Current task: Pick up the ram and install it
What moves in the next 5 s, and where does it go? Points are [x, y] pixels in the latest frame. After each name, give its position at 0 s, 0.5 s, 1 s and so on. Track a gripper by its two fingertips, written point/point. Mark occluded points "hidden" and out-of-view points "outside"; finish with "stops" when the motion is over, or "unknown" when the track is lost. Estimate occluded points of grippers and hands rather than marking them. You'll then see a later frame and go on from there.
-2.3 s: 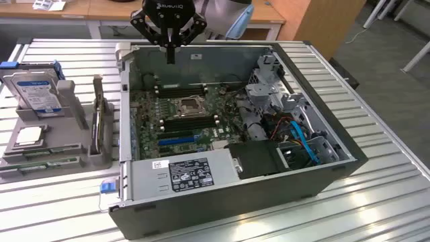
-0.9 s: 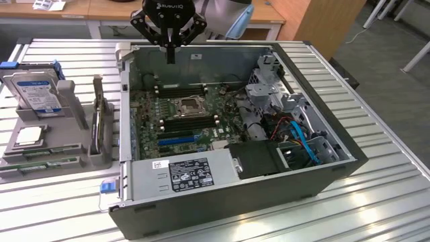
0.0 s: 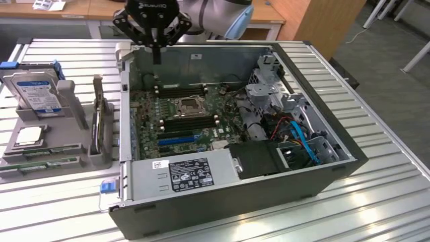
black Robotiq gripper: [155, 64]/[159, 64] [143, 64]/[147, 64] [130, 65]/[135, 65] [117, 66]/[122, 66] [103, 66]/[108, 66] [89, 67]/[94, 67] [74, 68]/[79, 68] [58, 69]/[65, 69] [43, 70]/[50, 69] [31, 71]/[38, 70] [24, 71]/[31, 70]

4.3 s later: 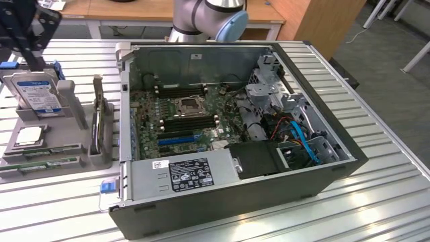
black Robotiq gripper: [34, 71]/[41, 70] [27, 71]/[34, 70] [19, 71]/[26, 70] [12, 72]/[19, 71] [9, 72]/[16, 71] [9, 72]/[16, 71] [9, 72]/[16, 71] [10, 72]/[17, 71] [10, 73]/[17, 72] stops

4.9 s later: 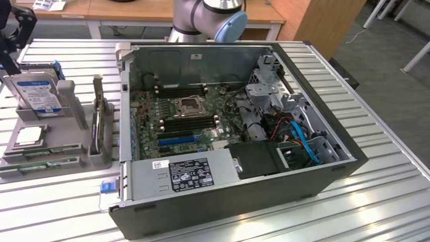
black Robotiq gripper: [11, 75]/[18, 73] [13, 79]/[20, 76] [15, 82]/[21, 80] [17, 86]/[23, 83] [19, 89]/[25, 86] [21, 92]/[27, 89] [23, 94]/[29, 91] [26, 97]/[31, 94] [28, 101]/[33, 96] [30, 104]/[35, 99] [32, 107]/[36, 102]

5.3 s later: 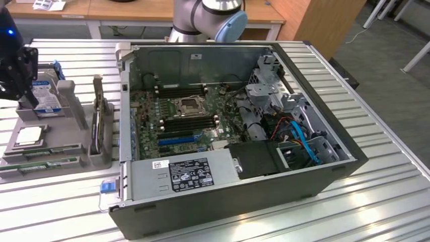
black Robotiq gripper: [33, 109]/[37, 104] [34, 113]/[38, 107] [35, 116]/[38, 110] [35, 119]/[38, 113] [34, 122]/[38, 116] [34, 125]/[37, 119] [33, 125]/[37, 120] [32, 128]/[36, 122] [31, 135]/[34, 128] [28, 142]/[32, 135] [27, 146]/[32, 137]

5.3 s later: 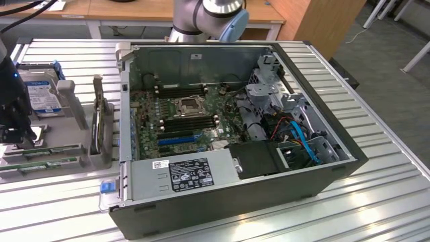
black Robotiq gripper: [27, 148]/[32, 137] [27, 149]/[32, 137] [28, 151]/[33, 138] [30, 155]/[35, 141] [32, 159]/[37, 143] [34, 161]/[39, 145] [36, 163]/[42, 147] [39, 165]/[44, 150] [41, 166]/[45, 152] [43, 168]/[47, 154] [45, 170]/[49, 157]

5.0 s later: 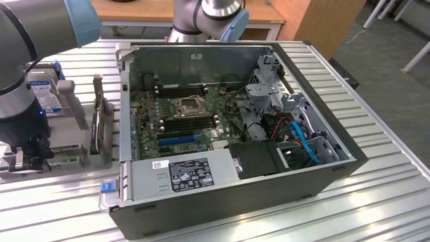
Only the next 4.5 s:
black Robotiq gripper: [45, 170]/[49, 157] [45, 170]/[49, 157] [46, 171]/[49, 157] [46, 170]/[49, 158] [47, 169]/[49, 159] [47, 165]/[48, 161] [48, 165]/[48, 162] [47, 164]/[48, 162] [46, 163]/[46, 160] [44, 161]/[44, 159]

